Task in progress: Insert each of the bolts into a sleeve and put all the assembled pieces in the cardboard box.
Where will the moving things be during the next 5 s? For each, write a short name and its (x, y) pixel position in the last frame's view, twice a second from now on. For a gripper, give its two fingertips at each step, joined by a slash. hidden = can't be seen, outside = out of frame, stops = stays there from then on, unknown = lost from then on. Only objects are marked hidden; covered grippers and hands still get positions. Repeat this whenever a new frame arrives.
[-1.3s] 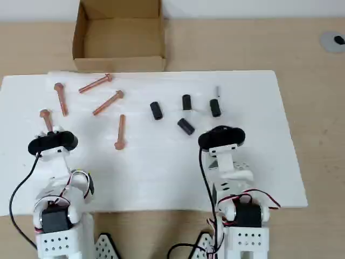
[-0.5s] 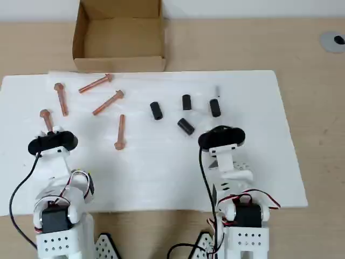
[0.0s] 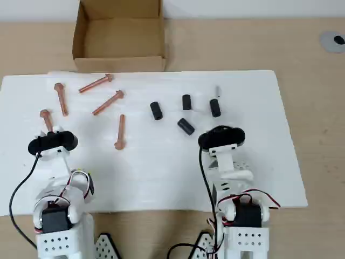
left gripper: (64, 165)/(73, 166) (64, 165)/(73, 166) (64, 165)/(73, 166) (64, 165)/(73, 166) (63, 164)/(73, 165) (62, 162)/(72, 163) (58, 158)/(70, 159) (45, 143)/(58, 141) (31, 128)/(47, 124) (30, 123)/(45, 117) (36, 124)/(51, 118)
right gripper: (214, 158)/(222, 156) (214, 158)/(222, 156) (214, 158)/(222, 156) (214, 158)/(222, 156) (214, 157)/(222, 156) (214, 156)/(222, 155) (214, 151)/(223, 150) (213, 132)/(223, 130) (211, 112)/(223, 110) (210, 106)/(222, 104) (209, 108)/(222, 106)

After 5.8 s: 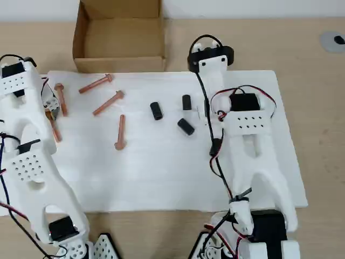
copper-colored bolt: (52, 125) (54, 124) (44, 98) (38, 105) (34, 113) (35, 119) (35, 121) (36, 124) (32, 122) (28, 109) (26, 87)
left gripper: (43, 123)/(55, 118) (46, 120)/(54, 116) (36, 91)/(44, 87) (30, 97)/(39, 93) (26, 104)/(34, 101) (26, 110)/(35, 106) (26, 112)/(35, 108) (27, 114)/(36, 110) (24, 113)/(33, 110) (19, 100)/(30, 97) (13, 81)/(28, 73)
right gripper: (208, 110)/(222, 107) (208, 110)/(222, 107) (190, 112)/(205, 108) (163, 109)/(178, 103) (151, 108)/(167, 102) (152, 112)/(167, 106) (152, 112)/(165, 107) (153, 113)/(163, 108) (146, 86)/(156, 82) (133, 63)/(144, 56) (130, 105)/(141, 97)

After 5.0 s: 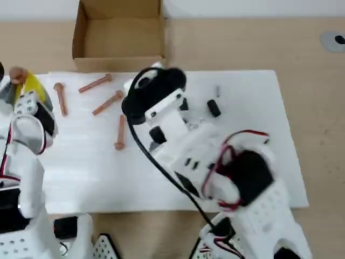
copper-colored bolt: (26, 87) (72, 93) (106, 96) (103, 93) (109, 94) (103, 99) (105, 104) (103, 103) (97, 100) (112, 100) (121, 103)
black sleeve: hidden hidden (122, 123) (122, 124) (122, 125) (122, 124) (123, 122) (124, 122) (125, 122) (132, 131) (135, 131)
left gripper: (13, 81)/(28, 73) (55, 88)/(73, 81) (85, 93)/(105, 86) (83, 86)/(103, 80) (93, 83)/(110, 79) (86, 88)/(104, 84) (88, 94)/(106, 90) (86, 94)/(104, 89) (79, 91)/(97, 85) (95, 90)/(113, 86) (105, 92)/(123, 89)
right gripper: (130, 105)/(141, 97) (122, 119)/(134, 108) (115, 129)/(128, 117) (116, 130)/(129, 118) (116, 131)/(129, 118) (115, 129)/(128, 117) (117, 128)/(130, 116) (117, 128)/(131, 115) (118, 127)/(132, 114) (125, 136)/(138, 122) (126, 135)/(140, 122)

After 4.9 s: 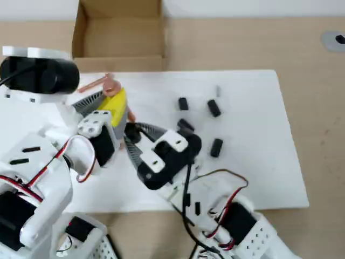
copper-colored bolt: (121, 103) (120, 105) (131, 100) (131, 101) (133, 107) (138, 111) (138, 112) (143, 122) hidden hidden hidden
black sleeve: (133, 133) (141, 125) (141, 125) (141, 126) (141, 125) (141, 126) (141, 127) (145, 129) hidden hidden hidden
left gripper: (105, 92)/(123, 89) (104, 93)/(122, 91) (115, 87)/(133, 84) (116, 88)/(133, 86) (118, 94)/(136, 94) (126, 100)/(148, 102) (128, 106)/(154, 111) (108, 104)/(142, 111) (79, 98)/(112, 99) (50, 92)/(79, 85) (47, 88)/(72, 81)
right gripper: (125, 137)/(139, 124) (132, 128)/(147, 117) (133, 128)/(147, 116) (133, 129)/(146, 116) (133, 129)/(147, 116) (134, 129)/(147, 117) (134, 130)/(147, 119) (136, 129)/(149, 117) (134, 87)/(147, 78) (131, 36)/(143, 31) (136, 40)/(147, 36)

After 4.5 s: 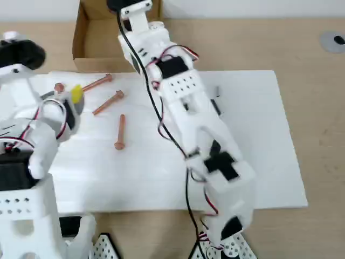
copper-colored bolt: (61, 99) (61, 99) (61, 99) (61, 99) (63, 99) (66, 99) (62, 96) (56, 77) (54, 64) (52, 88) (51, 95)
left gripper: (50, 92)/(79, 85) (47, 88)/(72, 81) (44, 83)/(66, 76) (48, 85)/(66, 79) (54, 94)/(68, 89) (58, 94)/(69, 90) (55, 91)/(64, 88) (50, 71)/(58, 68) (48, 57)/(56, 54) (45, 78)/(55, 76) (41, 83)/(53, 79)
right gripper: (131, 36)/(143, 31) (136, 40)/(147, 36) (140, 45)/(152, 41) (143, 49)/(155, 45) (145, 48)/(158, 44) (147, 49)/(162, 45) (149, 50)/(164, 46) (158, 56)/(174, 51) (172, 64)/(188, 60) (170, 96)/(187, 89) (173, 121)/(190, 112)

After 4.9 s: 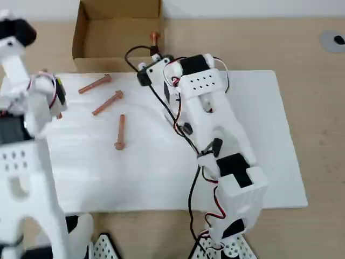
copper-colored bolt: (51, 94) (50, 97) (49, 101) (48, 104) stops
left gripper: (42, 81)/(53, 78) (41, 87)/(53, 84) (40, 93)/(53, 90) (39, 99)/(53, 96) stops
right gripper: (173, 121)/(190, 112) (173, 121)/(190, 111) (174, 121)/(190, 111) (174, 121)/(190, 110) (177, 122)/(193, 110) (179, 123)/(195, 111) (176, 128)/(191, 115) (174, 131)/(189, 120) (175, 131)/(186, 121) (175, 123)/(184, 114) (174, 102)/(184, 93)

